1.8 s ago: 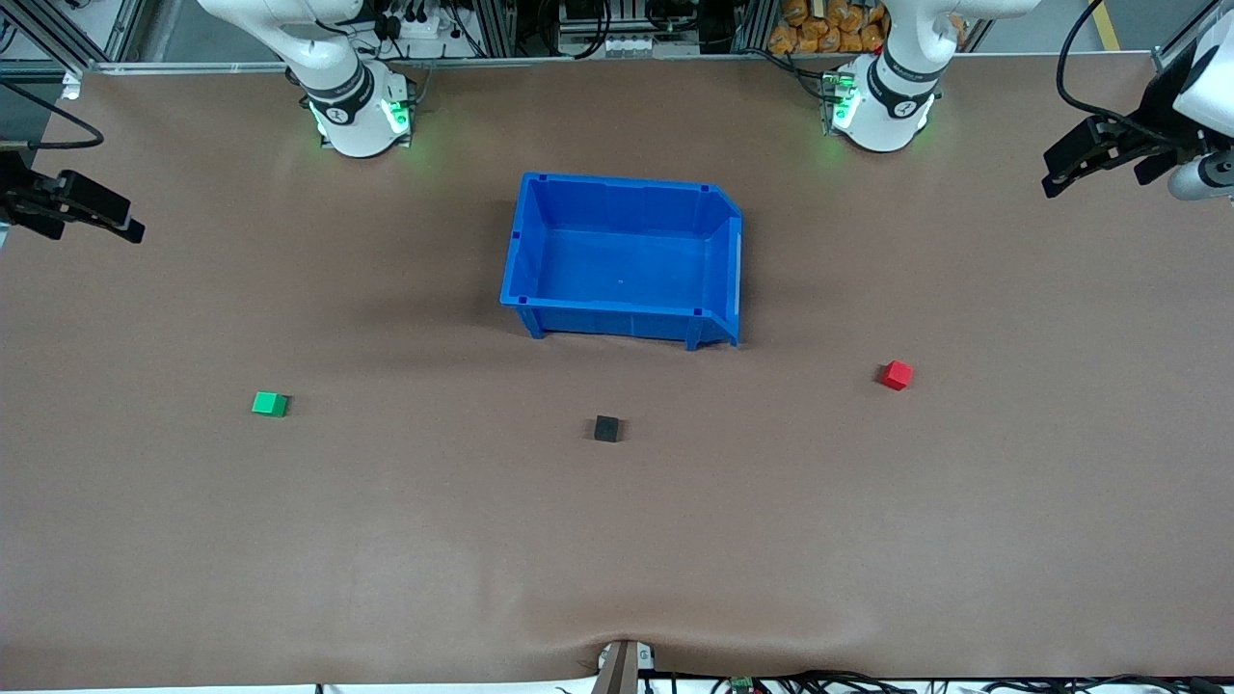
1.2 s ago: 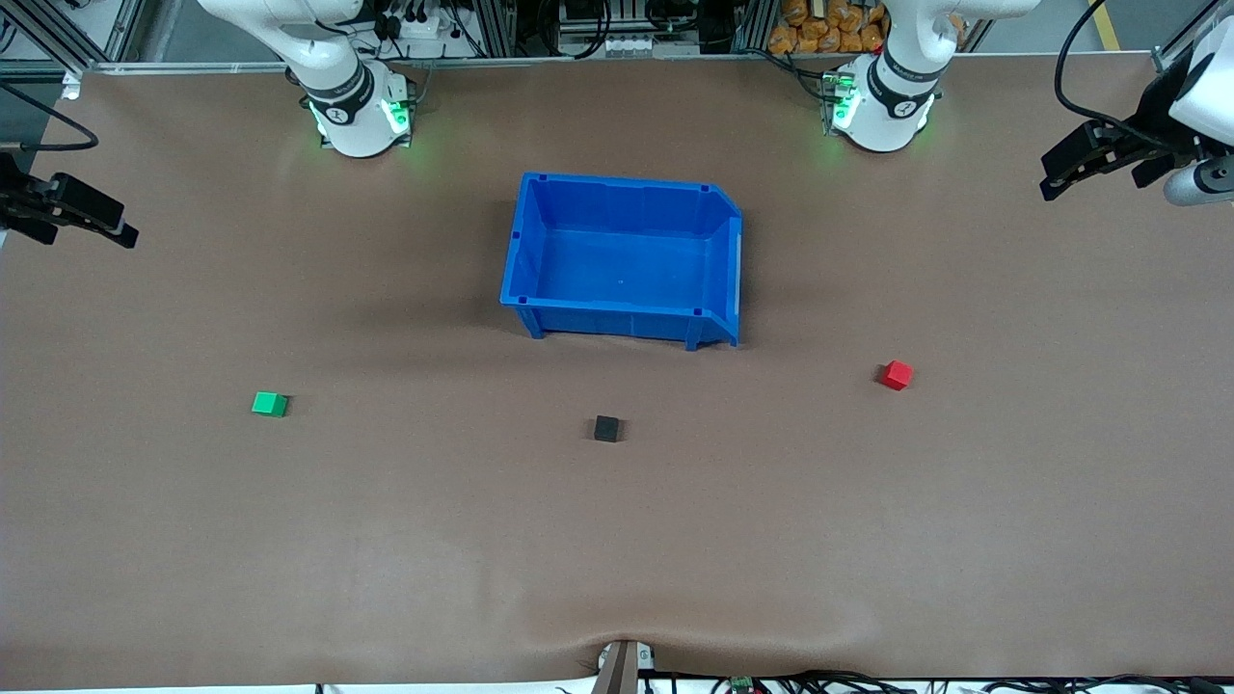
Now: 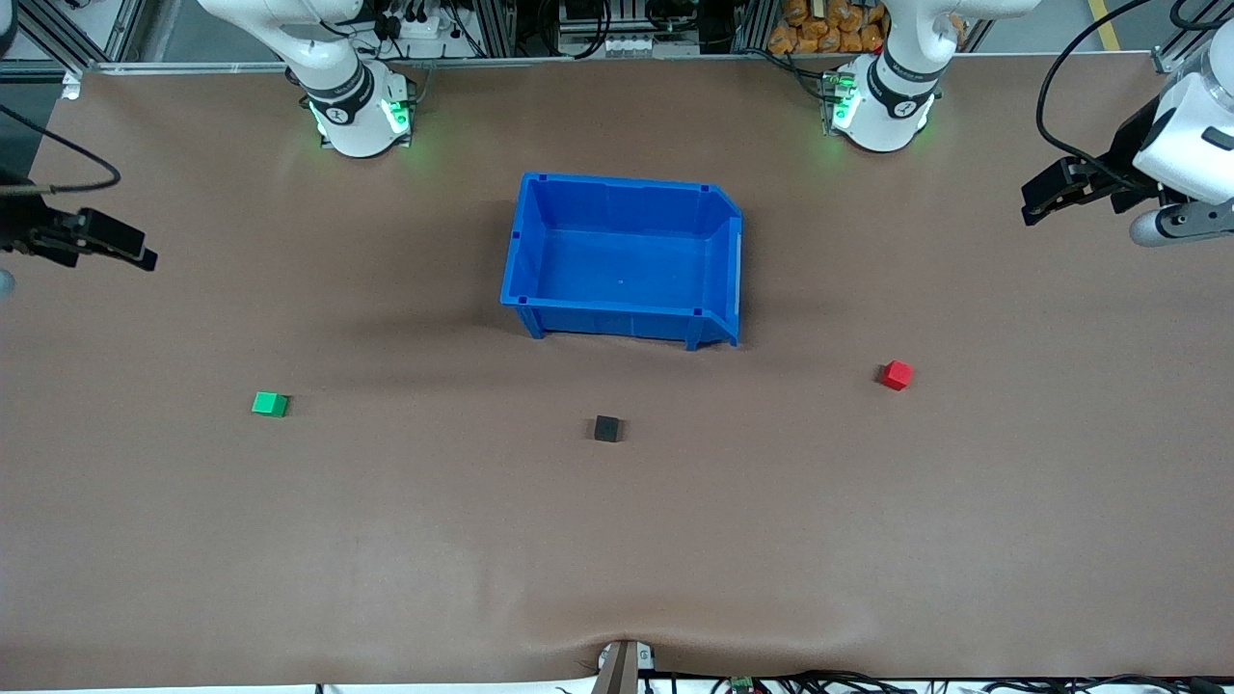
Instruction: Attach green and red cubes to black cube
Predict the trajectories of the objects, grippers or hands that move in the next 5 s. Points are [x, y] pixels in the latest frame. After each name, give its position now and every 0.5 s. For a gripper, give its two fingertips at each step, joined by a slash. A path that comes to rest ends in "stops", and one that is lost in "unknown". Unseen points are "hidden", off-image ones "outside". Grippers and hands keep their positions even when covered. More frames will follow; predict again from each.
robot's left gripper: [1027, 226]/[1109, 213] [1017, 239]/[1096, 226] [967, 304]/[1034, 294] [920, 351]/[978, 343] [896, 374]/[952, 370] [876, 377]/[930, 384] [871, 365]/[922, 381] [866, 370]/[916, 388] [871, 376]/[914, 391] [875, 377]/[908, 388] [880, 380]/[901, 387]
robot's right gripper: [83, 262]/[155, 265] [116, 315]/[181, 321] [131, 355]/[191, 358] [181, 377]/[236, 379] [211, 400]/[262, 402] [232, 400]/[281, 403] [239, 399]/[286, 401] [241, 398]/[288, 400] [242, 397]/[289, 399] [247, 397]/[287, 399] [259, 400]/[280, 401]

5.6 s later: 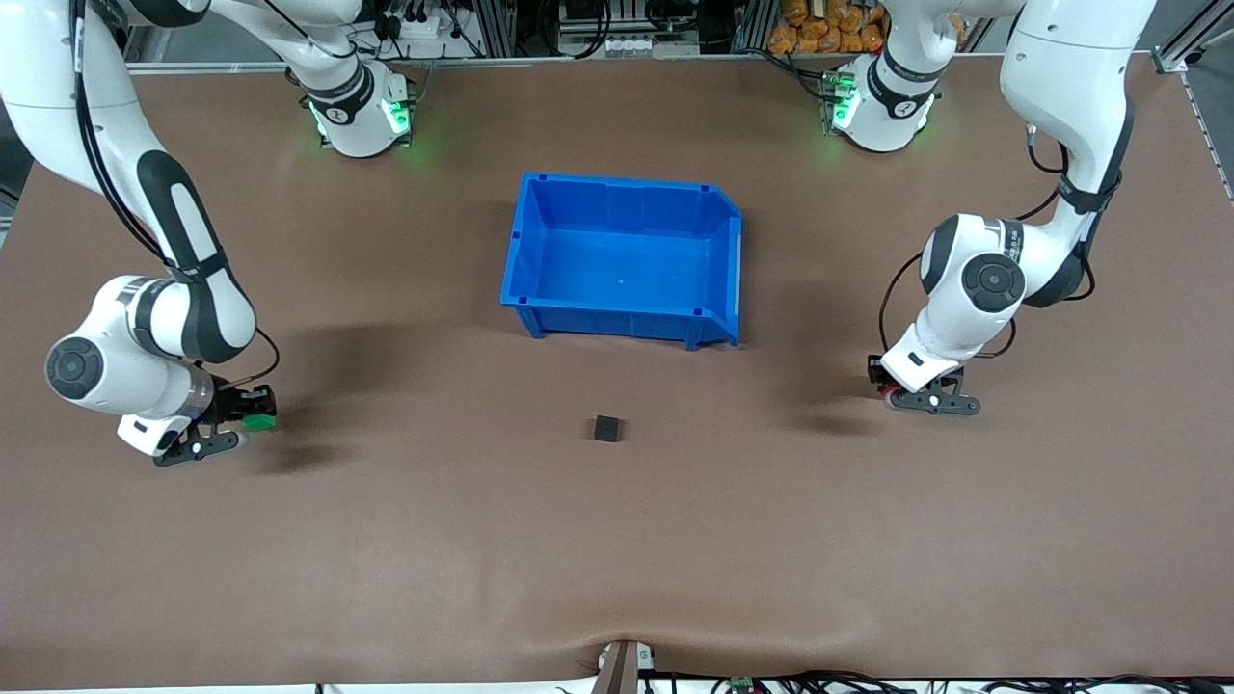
green cube: [260, 418] [284, 440] [325, 457] [369, 460] [403, 457] hidden hidden hidden hidden hidden hidden
red cube: [891, 386] [842, 397] [784, 414] [738, 425] [703, 433] [678, 445] [654, 439] [642, 430] stops
robot's left gripper: [881, 391]/[903, 393] [840, 407]/[859, 398] [775, 428]/[786, 410] [733, 442]/[736, 421] [703, 443]/[702, 421] [685, 464]/[686, 443] [655, 448]/[658, 428] [642, 440]/[646, 420] [633, 439]/[637, 419] stops
robot's right gripper: [249, 415]/[270, 409] [269, 445]/[288, 429] [304, 469]/[315, 446] [371, 476]/[375, 452] [411, 462]/[414, 438] [438, 443]/[443, 420] [465, 432]/[471, 410] [469, 432]/[475, 410] [474, 430]/[480, 408] stops

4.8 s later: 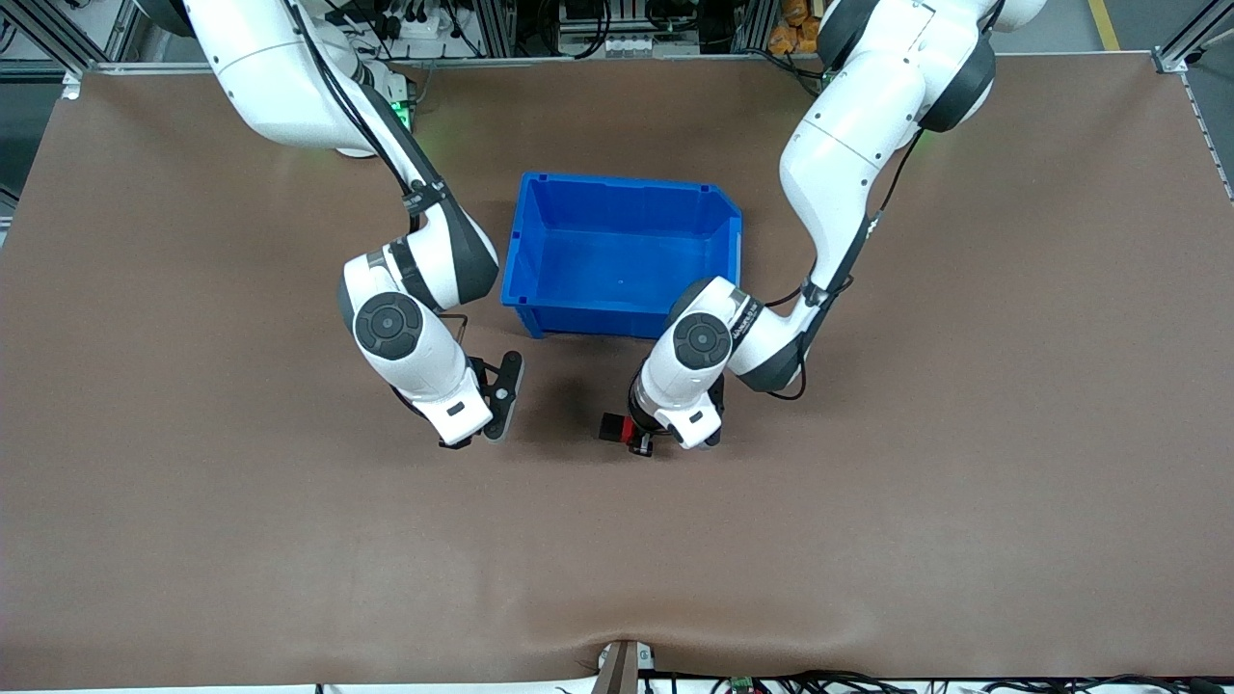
green cube: hidden hidden hidden [569, 433] [580, 431] [591, 427] stops
robot's left gripper: [631, 439]/[634, 419] [633, 433]/[632, 412] [633, 429]/[630, 395] [640, 428]/[645, 375] [767, 420]/[799, 365] [946, 377]/[997, 331] [1083, 304]/[1151, 272] [1085, 233]/[1158, 209] [1072, 239]/[1144, 215] stops
robot's right gripper: [474, 430]/[480, 408] [503, 428]/[510, 407] [538, 444]/[543, 423] [552, 441]/[557, 420] [566, 442]/[571, 421] [582, 439]/[584, 419] [585, 443]/[588, 407] [563, 459]/[574, 411] [429, 478]/[467, 427] [215, 445]/[286, 402] [35, 321]/[124, 297]

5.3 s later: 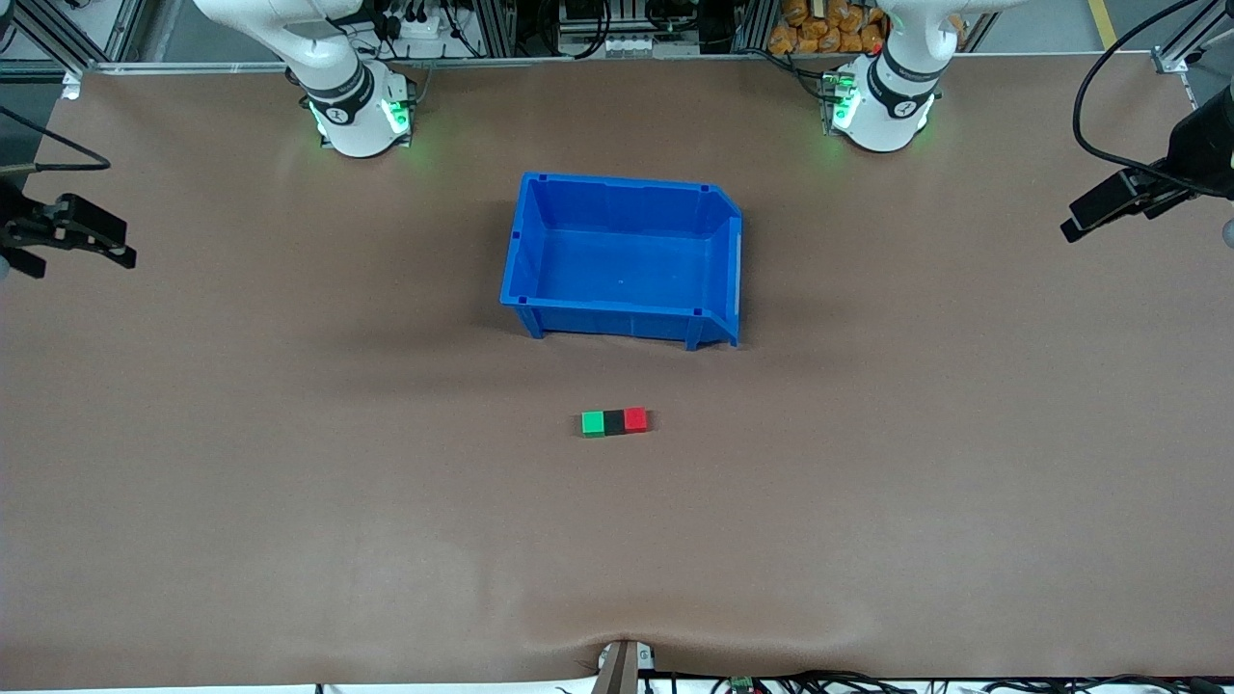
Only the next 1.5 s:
robot's right gripper: [48, 273]/[132, 263] [75, 241]/[152, 242] [52, 231]/[129, 235] [61, 232]/[139, 235]

